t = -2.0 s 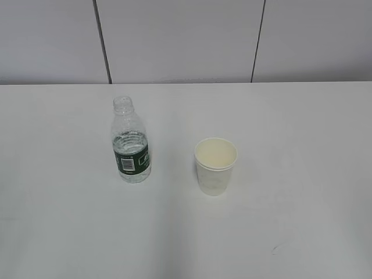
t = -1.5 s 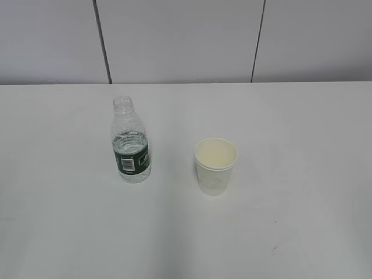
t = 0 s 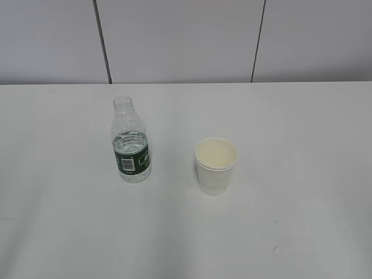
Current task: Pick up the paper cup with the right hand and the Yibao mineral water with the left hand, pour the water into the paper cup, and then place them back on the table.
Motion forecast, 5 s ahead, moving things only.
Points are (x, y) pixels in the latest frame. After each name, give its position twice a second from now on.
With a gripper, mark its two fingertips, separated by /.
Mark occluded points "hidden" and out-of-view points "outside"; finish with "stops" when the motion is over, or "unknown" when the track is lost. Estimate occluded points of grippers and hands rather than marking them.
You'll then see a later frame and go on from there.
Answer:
left gripper: outside outside outside outside (40, 94)/(0, 89) (65, 117)/(18, 112) (71, 131)/(28, 127) (81, 145)/(42, 138) (98, 166)/(63, 154) (115, 183)/(83, 167) (132, 171)/(98, 153)
right gripper: outside outside outside outside (348, 91)/(371, 73) (325, 106)/(360, 86) (289, 135)/(325, 115) (266, 160)/(294, 140) (255, 174)/(282, 153) (246, 186)/(270, 166) (246, 192)/(269, 171)

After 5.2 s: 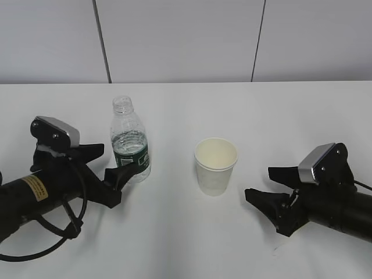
clear water bottle with green label: (131, 144) (131, 144) (130, 143) (130, 142) (130, 142) (130, 142) (130, 142) (128, 136) (125, 125) (122, 114) (119, 110)
white paper cup: (215, 166) (215, 166) (215, 166) (215, 166) (215, 166) (215, 166) (214, 164) (208, 164) (200, 164) (192, 164) (181, 163)
left gripper: (138, 167)/(103, 149) (150, 160)/(117, 144) (148, 158)/(119, 144) (147, 156)/(121, 145) (147, 156)/(121, 145) (147, 156)/(121, 145) (147, 156)/(121, 145) (145, 150)/(119, 138) (142, 139)/(115, 126) (139, 129)/(111, 114) (133, 125)/(108, 106)
right gripper: (246, 194)/(269, 173) (246, 194)/(269, 172) (245, 190)/(268, 168) (243, 187)/(265, 164) (228, 201)/(246, 174) (211, 195)/(230, 168) (204, 186)/(227, 161) (198, 185)/(222, 159) (191, 185)/(214, 157) (184, 186)/(207, 156) (173, 185)/(196, 154)

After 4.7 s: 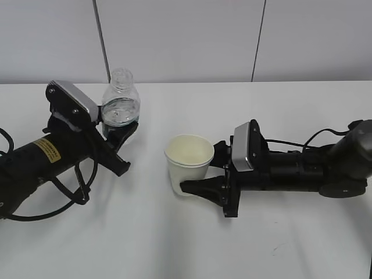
clear water bottle with green label: (120, 109) (118, 111) (117, 113) (120, 118) (122, 121) (121, 121) stops
white paper cup: (189, 164) (175, 163) (166, 164) (163, 169) (162, 173) (161, 175) (161, 176) stops
left gripper: (137, 124)/(109, 109) (129, 125)/(107, 104) (122, 129)/(109, 100) (115, 132)/(114, 102) (111, 133)/(117, 103) (111, 133)/(117, 102) (110, 132)/(116, 102) (109, 131)/(116, 102) (110, 131)/(117, 101) stops
right gripper: (181, 186)/(203, 156) (167, 185)/(190, 153) (160, 186)/(181, 153) (159, 190)/(179, 157) (158, 194)/(177, 160) (158, 195)/(177, 161) (158, 197)/(177, 162) stops

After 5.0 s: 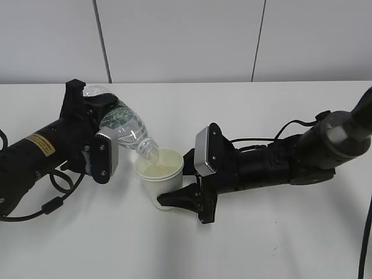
clear water bottle with green label: (119, 119) (119, 118) (126, 110) (121, 127) (126, 146) (129, 157) stops
white paper cup: (160, 178) (160, 178) (161, 173) (188, 137) (199, 133) (204, 132) stops
left gripper: (109, 128)/(117, 98) (110, 128)/(117, 98) (140, 122)/(114, 108) (140, 143)/(112, 132) (145, 162)/(116, 149) (148, 175)/(117, 159) (135, 183)/(101, 166) (87, 169)/(49, 160) (64, 158)/(42, 152) (62, 135)/(53, 125) (35, 141)/(46, 114)
right gripper: (158, 199)/(176, 163) (157, 199)/(176, 163) (157, 193)/(177, 159) (178, 152)/(200, 131) (187, 147)/(210, 128) (192, 147)/(216, 127) (201, 153)/(226, 131) (258, 131)/(269, 122) (295, 121)/(302, 115) (325, 114)/(330, 103) (341, 127)/(336, 98)

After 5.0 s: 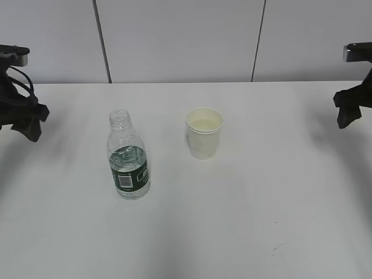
left gripper: (36, 140)/(46, 113) (22, 157)/(37, 120) outside outside outside outside outside outside outside outside outside
right gripper: (341, 127)/(335, 99) (346, 133)/(341, 93) outside outside outside outside outside outside outside outside outside

